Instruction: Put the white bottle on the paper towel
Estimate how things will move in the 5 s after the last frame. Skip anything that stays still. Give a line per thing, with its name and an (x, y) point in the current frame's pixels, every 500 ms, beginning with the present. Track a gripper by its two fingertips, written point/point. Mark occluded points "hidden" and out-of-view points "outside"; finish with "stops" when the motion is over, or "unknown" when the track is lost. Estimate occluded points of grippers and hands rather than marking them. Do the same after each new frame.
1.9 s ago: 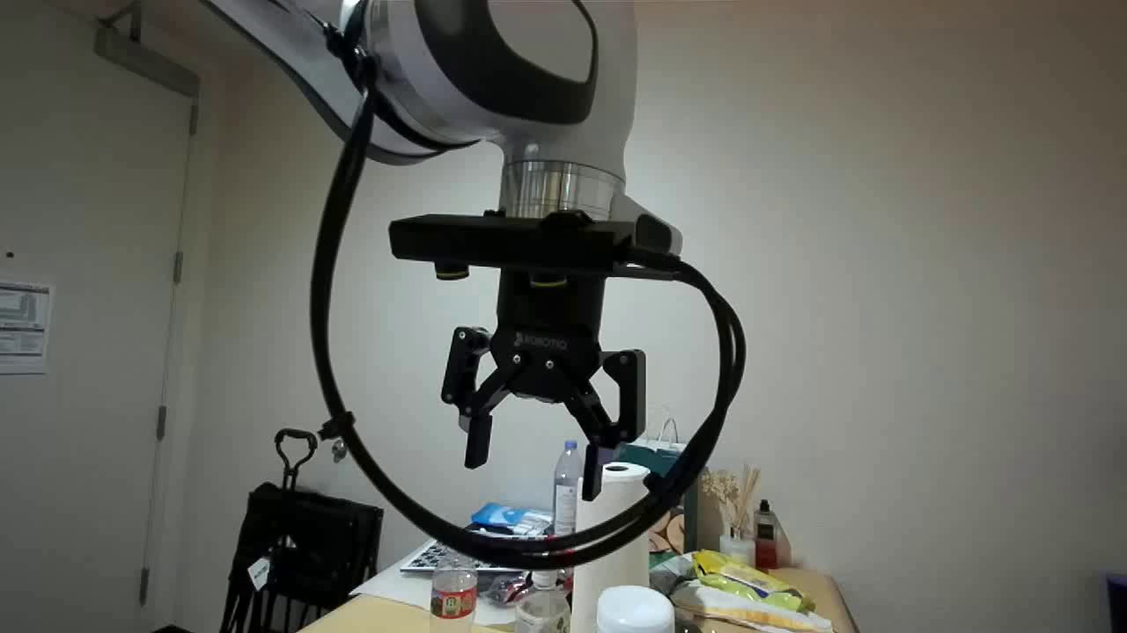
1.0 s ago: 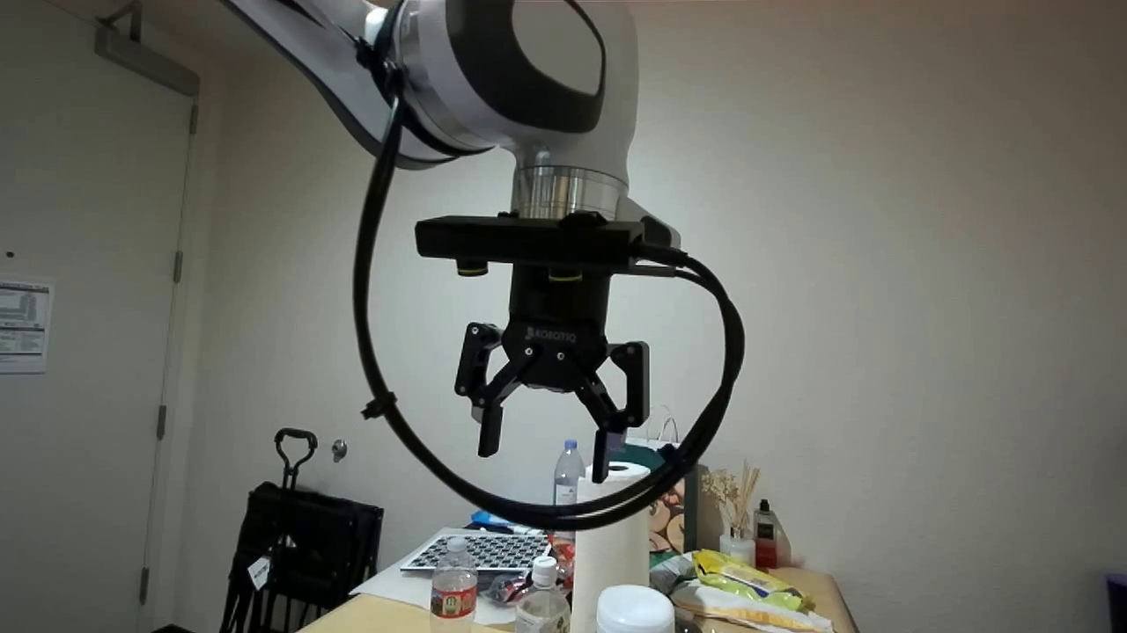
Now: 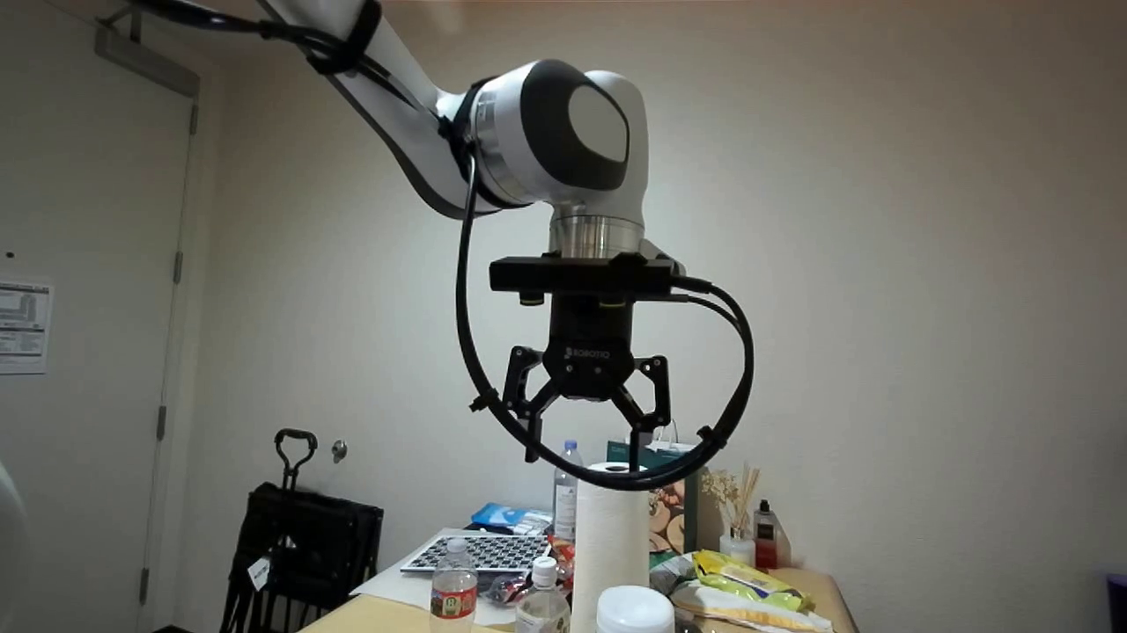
white bottle with green and yellow label: (636, 619) (636, 619) (636, 619) (636, 619) (636, 619) (636, 619) (636, 619) (636, 619) (634, 618) (627, 613) (632, 573)
gripper: (631, 475)/(538, 463) (635, 512)/(548, 499) (651, 538)/(564, 525) (644, 577)/(560, 554) (664, 600)/(582, 579) (665, 608)/(583, 591) (672, 620)/(593, 607) (668, 625)/(588, 611) outside outside (662, 553)/(596, 543)

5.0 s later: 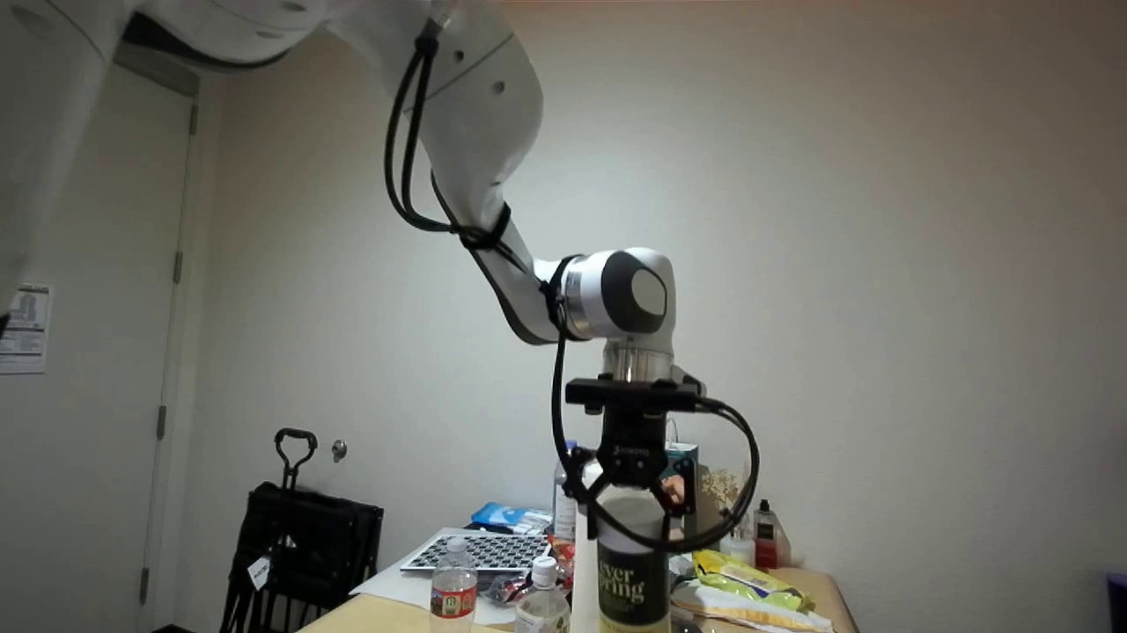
white bottle with green and yellow label: (632, 573) (636, 540) (636, 495) (637, 427) (637, 430) (634, 386) (608, 370) (592, 384) (594, 404) (600, 403) (604, 399)
gripper: (662, 553)/(596, 543) (661, 504)/(595, 498) (661, 456)/(600, 458) (653, 378)/(603, 390) (653, 384)/(603, 397) (657, 333)/(614, 352) (622, 329)/(580, 342) (610, 342)/(567, 351) (612, 360)/(569, 367) (619, 361)/(577, 369) (623, 355)/(580, 363)

